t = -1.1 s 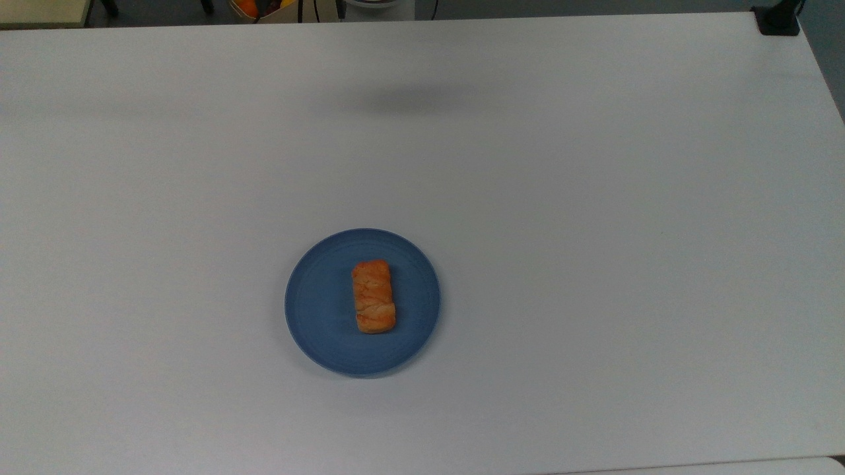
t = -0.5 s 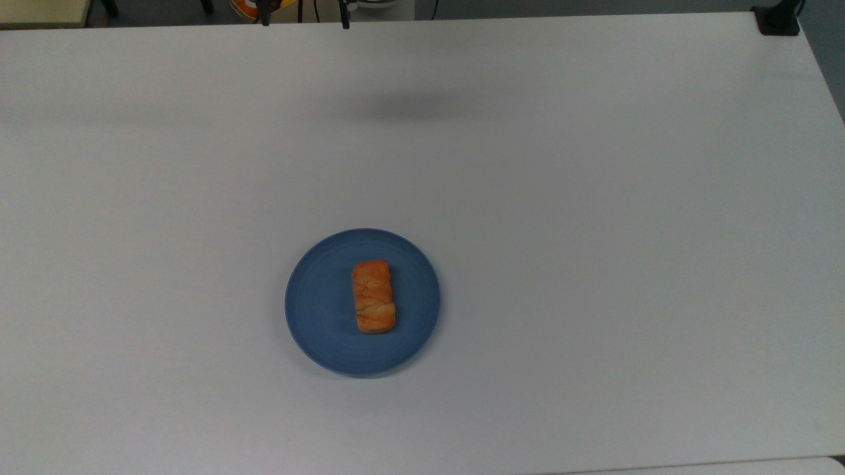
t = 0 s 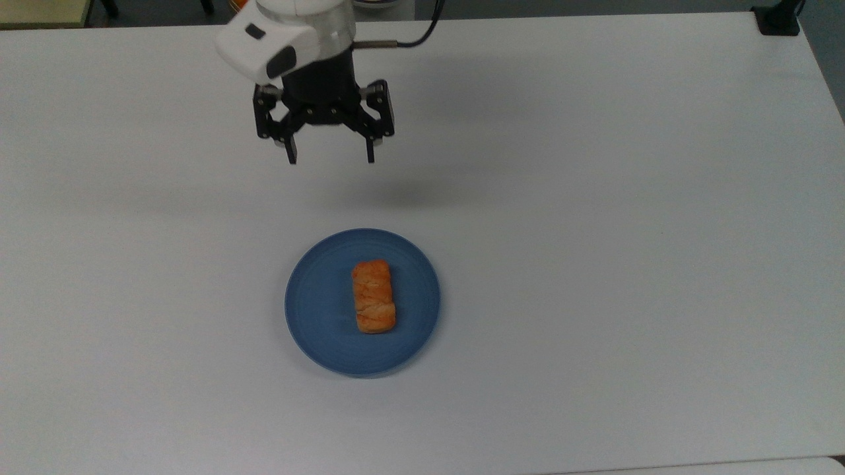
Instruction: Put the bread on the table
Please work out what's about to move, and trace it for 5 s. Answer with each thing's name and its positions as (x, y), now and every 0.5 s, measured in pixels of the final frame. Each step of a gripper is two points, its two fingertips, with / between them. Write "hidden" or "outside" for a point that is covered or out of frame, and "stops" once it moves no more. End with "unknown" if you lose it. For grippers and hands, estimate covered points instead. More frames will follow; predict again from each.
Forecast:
bread: (374, 297) (374, 297) (374, 297) (375, 298) (392, 283) (459, 208) (551, 143) (571, 120) stops
gripper: (292, 164)/(367, 160) (351, 260)/(417, 252) (355, 301)/(417, 293) (358, 307)/(402, 302) (370, 303)/(391, 301) (452, 210)/(473, 208) (544, 140)/(563, 136) (563, 116)/(582, 111) (549, 110)/(591, 99) (520, 101)/(575, 95) (348, 80)/(419, 82)

